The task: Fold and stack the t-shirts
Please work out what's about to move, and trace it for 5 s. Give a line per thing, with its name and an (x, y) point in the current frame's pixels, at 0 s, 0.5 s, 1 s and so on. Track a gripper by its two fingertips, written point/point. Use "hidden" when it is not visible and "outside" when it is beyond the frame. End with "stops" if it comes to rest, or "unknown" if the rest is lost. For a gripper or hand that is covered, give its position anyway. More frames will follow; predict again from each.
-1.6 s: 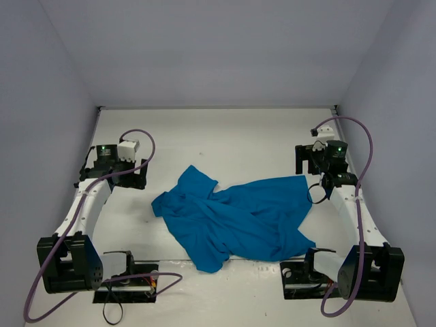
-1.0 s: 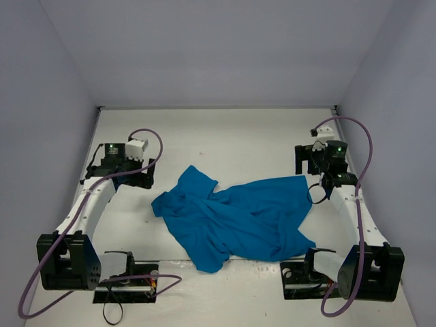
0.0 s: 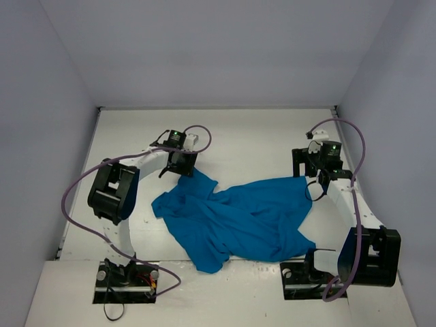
blue t-shirt: (233, 217) (229, 205) (220, 192) (213, 185) (213, 183) (209, 166) (207, 160) stops
robot's left gripper: (184, 173)/(193, 176) (189, 158)/(190, 159) (166, 123)/(174, 125) (150, 119)/(171, 123) (152, 165)/(173, 164) (156, 143)/(175, 141) (155, 130)/(175, 134) (142, 184)/(154, 205) (148, 194)/(155, 218) (155, 194)/(156, 217) (163, 212)/(153, 233)
robot's right gripper: (294, 168)/(319, 164) (289, 167)/(311, 157) (279, 176)/(293, 162) (270, 159)/(273, 157) (270, 142)/(273, 141) (268, 142)/(279, 136) (276, 162)/(283, 151) (268, 181)/(271, 174) (265, 195)/(266, 188) (267, 205)/(266, 195) (264, 204)/(263, 194)

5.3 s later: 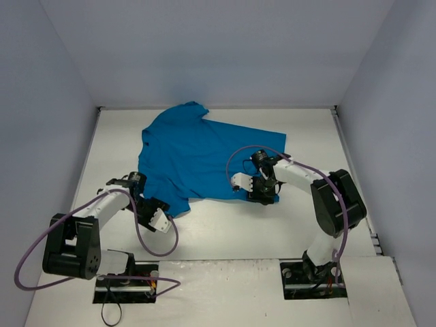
blue t-shirt: (207, 159) (206, 159) (205, 163) (207, 153) stops
robot's left gripper: (162, 212)/(155, 223) (153, 215)/(152, 216) (159, 195)/(158, 197) (156, 161)/(156, 162) (149, 151)/(150, 152) (153, 156)/(153, 157) (149, 154)/(150, 155) (149, 157)/(150, 158) (148, 157)/(149, 158) (142, 148)/(143, 149) (126, 165)/(127, 167)
robot's right gripper: (264, 204)/(264, 194) (266, 201)/(266, 199) (262, 185)/(262, 184) (268, 170)/(268, 169) (265, 158)/(266, 155) (258, 161)/(262, 150) (272, 161)/(273, 156) (273, 164)/(274, 160) (269, 164)/(270, 160) (269, 152)/(269, 151) (293, 160)/(294, 158)

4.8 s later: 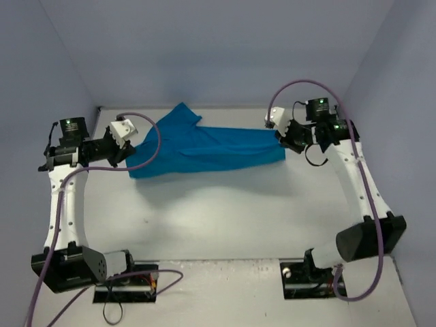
blue t-shirt: (202, 145) (207, 162) (206, 155) (201, 78) (204, 61) (209, 115) (210, 145) (212, 155) (214, 164) stops
robot's left gripper: (134, 150)/(135, 152) (111, 160)/(113, 161) (103, 93)/(106, 94) (100, 23)/(102, 24) (95, 20)/(97, 21) (131, 98)/(133, 98) (149, 187)/(149, 189) (147, 213)/(147, 215) (148, 206)/(144, 224) (157, 207)/(152, 221) (155, 219)/(149, 229)
robot's right gripper: (281, 146)/(281, 144) (309, 155)/(310, 153) (296, 91)/(298, 90) (295, 28)/(297, 27) (308, 25)/(310, 25) (288, 92)/(289, 91) (292, 156)/(292, 155) (296, 178)/(296, 176) (299, 189)/(300, 177) (293, 193)/(293, 189) (286, 201)/(286, 192)

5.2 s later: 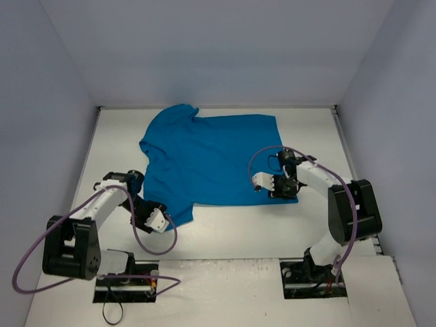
blue t-shirt: (215, 165) (215, 165) (215, 167) (216, 169) (218, 157) (217, 151) (215, 148) stops
robot's left gripper: (158, 219)/(151, 229) (160, 223)/(154, 231) (154, 231)/(153, 233) (154, 228)/(153, 230) (163, 175)/(163, 177) (165, 160)/(165, 161) (162, 136)/(162, 137) (161, 139)/(166, 150) (129, 141)/(142, 155) (137, 176)/(155, 181) (139, 177)/(156, 179)
robot's right gripper: (285, 199)/(284, 192) (284, 197)/(284, 195) (286, 203)/(285, 202) (288, 203)/(288, 201) (290, 170)/(290, 169) (284, 163)/(284, 162) (279, 161)/(279, 160) (273, 161)/(277, 145) (297, 160)/(302, 144) (285, 177)/(288, 165) (281, 176)/(283, 171)

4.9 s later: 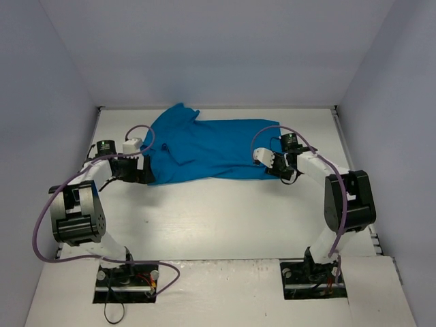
blue t-shirt: (213, 147) (213, 147) (216, 149) (219, 155) (221, 159) stops
robot's left gripper: (138, 178)/(156, 180) (153, 178)/(164, 181) (153, 183)/(154, 183) (135, 179)/(136, 179) (137, 184)/(148, 193) (149, 157)/(157, 161) (157, 112)/(172, 112) (182, 111)/(194, 111) (180, 112)/(193, 112) (182, 110)/(192, 111) (187, 113)/(189, 113)
robot's right gripper: (281, 175)/(283, 167) (283, 175)/(283, 174) (287, 179)/(287, 177) (294, 182)/(294, 181) (298, 194)/(298, 178) (276, 160)/(277, 159) (274, 128)/(280, 122) (286, 136)/(296, 133) (285, 136)/(296, 134) (285, 132)/(296, 130) (279, 131)/(280, 131)

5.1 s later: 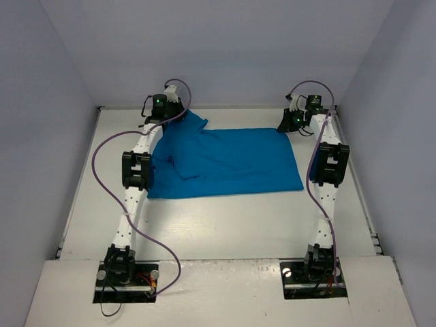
blue t-shirt: (221, 159) (221, 156) (223, 138) (228, 155) (228, 157) (228, 157) (228, 157) (227, 160) (221, 159) (220, 163) (225, 172)
robot's left gripper: (187, 113)/(188, 113) (185, 101)/(186, 101) (171, 83)/(172, 84) (160, 141)/(161, 142) (163, 167)/(164, 168) (155, 161)/(164, 167) (168, 149)/(177, 147) (173, 163)/(178, 161) (166, 145)/(172, 145) (176, 134)/(180, 135) (194, 134)/(199, 137)
robot's right gripper: (277, 131)/(278, 131) (277, 128)/(278, 128) (292, 109)/(293, 108) (297, 150)/(297, 150) (298, 153)/(301, 151) (296, 142)/(298, 140) (276, 149)/(277, 148) (279, 157)/(280, 156) (271, 169)/(272, 169) (258, 182)/(259, 183) (242, 190)/(244, 191)

